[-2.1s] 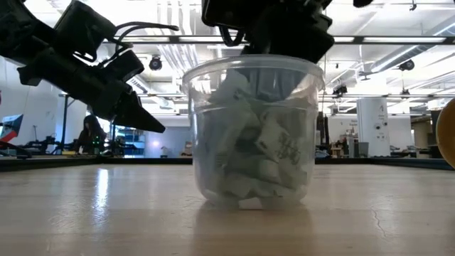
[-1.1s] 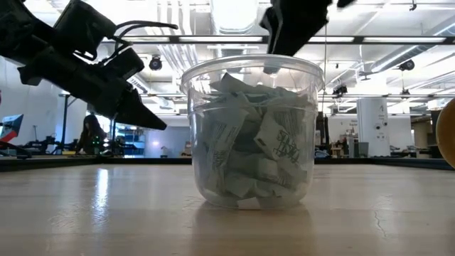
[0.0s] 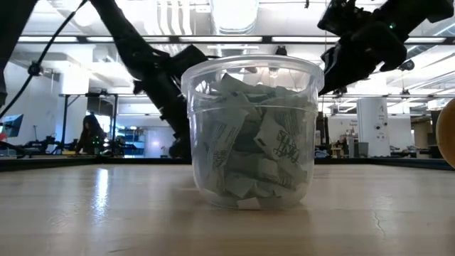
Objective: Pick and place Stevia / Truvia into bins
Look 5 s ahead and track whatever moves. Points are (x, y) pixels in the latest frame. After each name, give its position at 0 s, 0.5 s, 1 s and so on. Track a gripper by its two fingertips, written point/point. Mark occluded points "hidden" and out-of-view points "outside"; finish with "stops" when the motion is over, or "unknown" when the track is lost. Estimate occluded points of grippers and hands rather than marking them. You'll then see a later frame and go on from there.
pale green sweetener packet: hidden hidden hidden hidden hidden (248, 60) (238, 80) stops
robot's left gripper: (215, 157)/(213, 168) (206, 170)/(206, 173) (212, 152)/(212, 152) (233, 77)/(232, 77) (240, 49)/(239, 48) (250, 58)/(241, 53) (202, 100)/(194, 95) (155, 142)/(150, 144) (146, 150)/(141, 153) (151, 147)/(147, 151) (160, 143)/(156, 146)
robot's right gripper: (311, 96)/(310, 96) (313, 100)/(311, 100) (314, 102)/(312, 101) (313, 104)/(312, 103) (310, 102)/(309, 102) (308, 100)/(307, 99) (286, 103)/(284, 102) (257, 149)/(256, 148) (258, 171)/(257, 169) (258, 168)/(258, 168) (258, 111)/(258, 111)

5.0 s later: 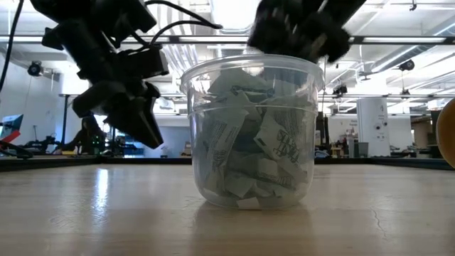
pale green sweetener packet: hidden (286, 42) (283, 68) (281, 81) stops
robot's left gripper: (160, 143)/(156, 146) (176, 132)/(173, 134) (177, 131)/(174, 133) (205, 101)/(203, 101) (235, 146)/(233, 148) (255, 144)/(249, 141) (273, 162)/(266, 158) (268, 180)/(259, 177) (268, 185)/(268, 185) (269, 134)/(269, 134) (257, 67)/(257, 67)
robot's right gripper: (258, 111)/(258, 111) (274, 39)/(274, 40) (269, 43)/(262, 48) (303, 40)/(288, 53) (332, 76)/(329, 78) (371, 88)/(368, 90) (377, 81)/(374, 83) (374, 78)/(370, 80) (373, 77)/(370, 80) (373, 77)/(370, 79) (365, 73)/(363, 75)

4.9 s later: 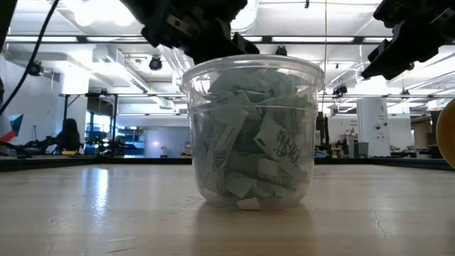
clear plastic tub of sweetener packets: (252, 132) (252, 132) (245, 128) (234, 121) (242, 124) (250, 131) (249, 133) (241, 135) (221, 138) (206, 142) (206, 142)
pale green sweetener packet: (238, 80) (238, 80) (226, 86) (211, 97) (219, 98) (226, 97) (225, 99) (218, 106) (203, 121) (191, 131) (192, 125)
pale green sweetener packet: (281, 82) (281, 82) (276, 92) (264, 97) (271, 103) (278, 107) (277, 108) (268, 114) (243, 125) (224, 133) (223, 127)
pale green sweetener packet: hidden (261, 46) (243, 69) (227, 87) (232, 91) (245, 98) (251, 102) (242, 106) (222, 121) (207, 131) (208, 124)
robot's left gripper: (257, 74)/(257, 74) (266, 31)/(265, 31) (253, 87)/(253, 87) (210, 122)/(210, 122) (228, 95)/(228, 95) (253, 82)/(253, 82) (253, 82)/(253, 82) (251, 127)/(251, 127) (207, 142)/(207, 142) (214, 146)/(213, 146) (223, 99)/(210, 98)
robot's right gripper: (366, 74)/(364, 76) (365, 72)/(362, 74) (361, 68)/(358, 71) stops

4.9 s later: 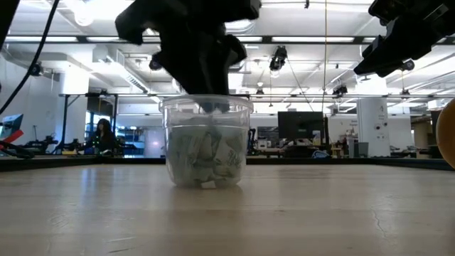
robot's left gripper: (223, 112)/(212, 113) (200, 23)/(189, 17) (166, 1)/outside (129, 30)/(123, 25) (112, 39)/(106, 34) (114, 53)/(110, 49) (113, 74)/(108, 71) (114, 75)/(109, 72) (116, 80)/(111, 78) (116, 85)/(111, 84) (116, 90)/(111, 89)
robot's right gripper: (359, 70)/(356, 73) (349, 49)/(346, 51) (335, 31)/(334, 33) (346, 16)/(342, 18) (355, 28)/(351, 31) (366, 41)/(362, 43) (360, 63)/(357, 65) stops

